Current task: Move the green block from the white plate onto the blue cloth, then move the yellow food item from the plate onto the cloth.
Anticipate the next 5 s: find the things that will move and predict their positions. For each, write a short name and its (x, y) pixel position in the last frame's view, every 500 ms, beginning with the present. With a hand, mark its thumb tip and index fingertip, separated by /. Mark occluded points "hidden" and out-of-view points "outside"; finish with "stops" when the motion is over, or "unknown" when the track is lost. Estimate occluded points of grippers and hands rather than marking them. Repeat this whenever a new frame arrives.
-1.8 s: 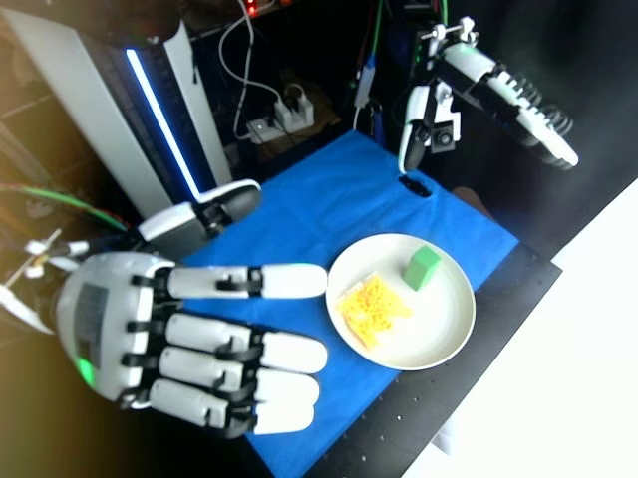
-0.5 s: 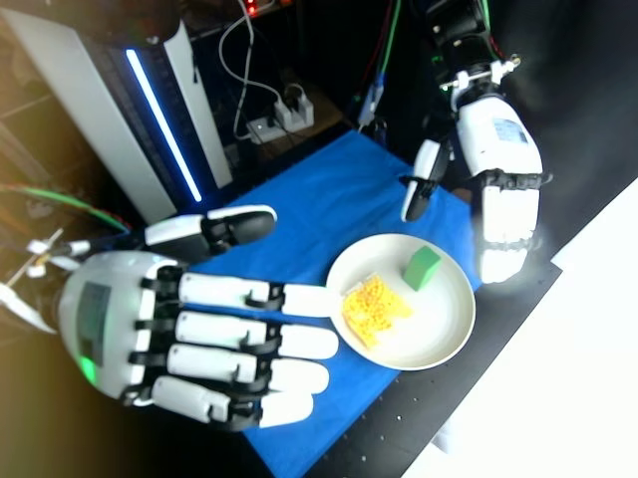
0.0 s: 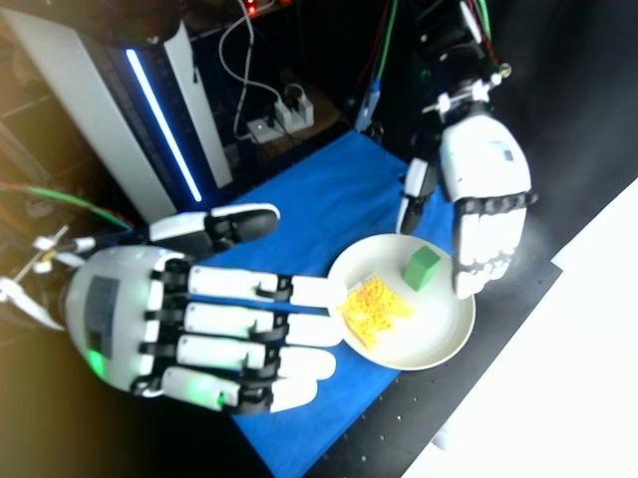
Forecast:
green block: (422, 268) (422, 268) (422, 268) (421, 267) (423, 266) (425, 267) (424, 272) stops
left robot hand: (276, 217)/(343, 293) (275, 209)/(346, 282) (276, 206)/(347, 278) (277, 205)/(349, 277) (279, 206)/(350, 277) (281, 208)/(351, 277) (283, 209)/(353, 275) (285, 210)/(354, 272) (286, 209)/(355, 272) stops
right robot hand: (403, 232)/(464, 295) (404, 239)/(454, 302) (402, 246)/(443, 305) (401, 256)/(424, 290) (406, 260)/(417, 279) (409, 260)/(417, 280) (407, 262)/(413, 283) (405, 264)/(409, 285) (406, 258)/(410, 275) (409, 253)/(428, 301) (414, 257)/(434, 313)

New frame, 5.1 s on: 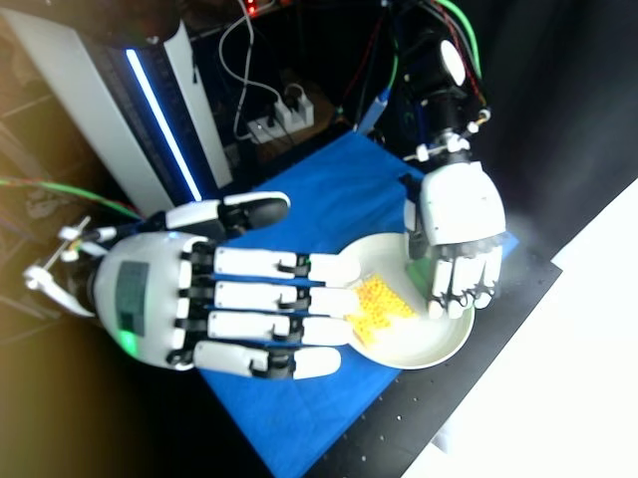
green block: (424, 278) (422, 277) (412, 270) (415, 235) (373, 206) (365, 207) (358, 208) stops
yellow food item: (375, 309) (374, 315) (376, 329) stops
left robot hand: (286, 205)/(358, 269) (287, 204)/(358, 267) (288, 205)/(359, 266) (290, 202)/(360, 262) (290, 201)/(359, 261) (290, 204)/(359, 261) (291, 206)/(360, 262) (290, 210)/(360, 269) (301, 215)/(377, 273) (336, 251)/(422, 289) (354, 287)/(437, 317)
right robot hand: (415, 258)/(435, 315) (407, 261)/(432, 311) (396, 258)/(412, 293) (396, 218)/(415, 251) (359, 199)/(359, 217) (352, 195)/(351, 219) (345, 191)/(342, 221) (338, 181)/(344, 223) (337, 170)/(361, 224) (358, 175)/(410, 226) (379, 178)/(456, 221)

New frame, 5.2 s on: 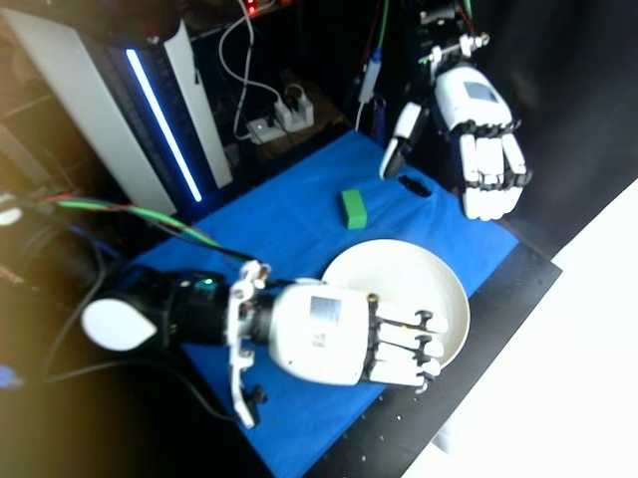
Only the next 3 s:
yellow food item: (376, 329) hidden hidden (371, 287) (355, 277) (327, 262) (300, 246)
left robot hand: (360, 296)/(442, 324) (362, 301)/(439, 324) (369, 305)/(421, 324) (367, 276)/(408, 288) (349, 248)/(390, 254) (326, 234)/(361, 236) (302, 221)/(333, 218)
right robot hand: (386, 176)/(472, 216) (384, 154)/(474, 182) (380, 147)/(465, 168) (377, 150)/(460, 176) (376, 154)/(458, 184) (375, 157)/(453, 189) (373, 161)/(448, 193)

